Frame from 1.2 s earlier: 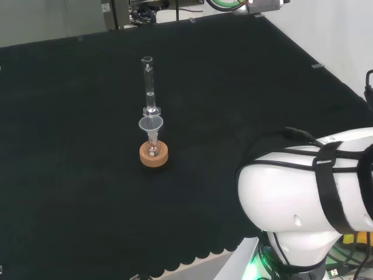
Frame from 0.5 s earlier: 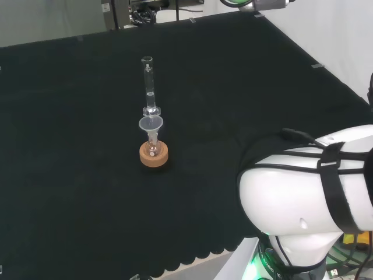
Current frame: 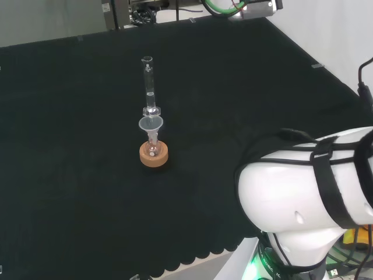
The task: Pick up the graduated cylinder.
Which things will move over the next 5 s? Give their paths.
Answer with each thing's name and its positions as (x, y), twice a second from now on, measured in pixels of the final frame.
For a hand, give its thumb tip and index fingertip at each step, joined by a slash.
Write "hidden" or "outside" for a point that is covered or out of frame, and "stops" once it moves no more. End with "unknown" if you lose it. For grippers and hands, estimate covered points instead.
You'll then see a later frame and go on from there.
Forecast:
robot hand: outside outside (185, 24)/(192, 7) (184, 41)/(189, 23) (185, 37)/(186, 17) (168, 66)/(166, 46) (163, 75)/(160, 54) (161, 79)/(155, 57) (159, 82)/(149, 61) (156, 85)/(147, 63) (154, 87)/(146, 65)

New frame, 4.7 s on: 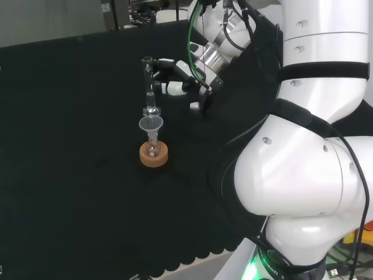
glass graduated cylinder: (150, 87) (150, 87) (150, 87) (150, 87) (150, 87) (150, 87) (150, 87) (150, 87) (150, 86) (152, 82) (162, 71)
robot hand: (155, 86)/(147, 64) (153, 88)/(146, 66) (151, 89)/(145, 68) (149, 91)/(143, 70) (147, 93)/(141, 72) (146, 93)/(140, 74) (146, 93)/(140, 75) (146, 91)/(140, 78) (145, 89)/(142, 80) (146, 85)/(143, 78) (157, 75)/(155, 68)

